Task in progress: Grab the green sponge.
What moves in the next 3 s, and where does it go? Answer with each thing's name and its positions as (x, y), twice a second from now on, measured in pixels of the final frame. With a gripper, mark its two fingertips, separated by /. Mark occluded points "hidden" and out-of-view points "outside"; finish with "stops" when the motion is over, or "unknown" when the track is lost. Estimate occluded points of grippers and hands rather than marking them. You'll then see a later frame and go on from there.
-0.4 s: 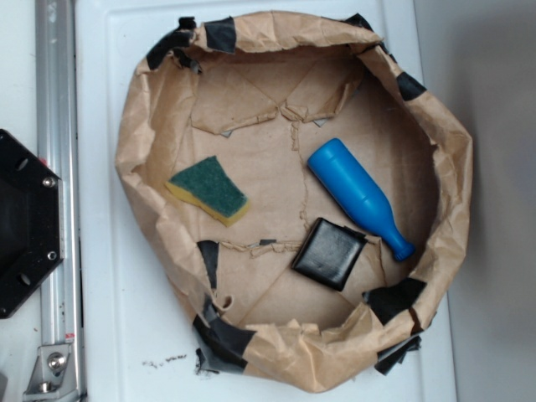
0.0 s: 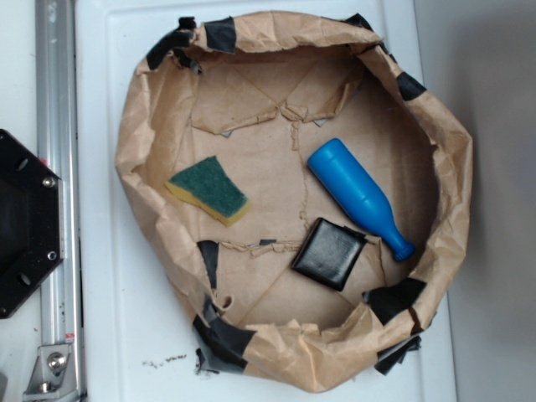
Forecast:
black robot gripper: outside outside (224, 117)/(229, 209) (221, 133)/(224, 222) (217, 154)/(215, 223) (217, 160)/(212, 209) (220, 151)/(216, 198)

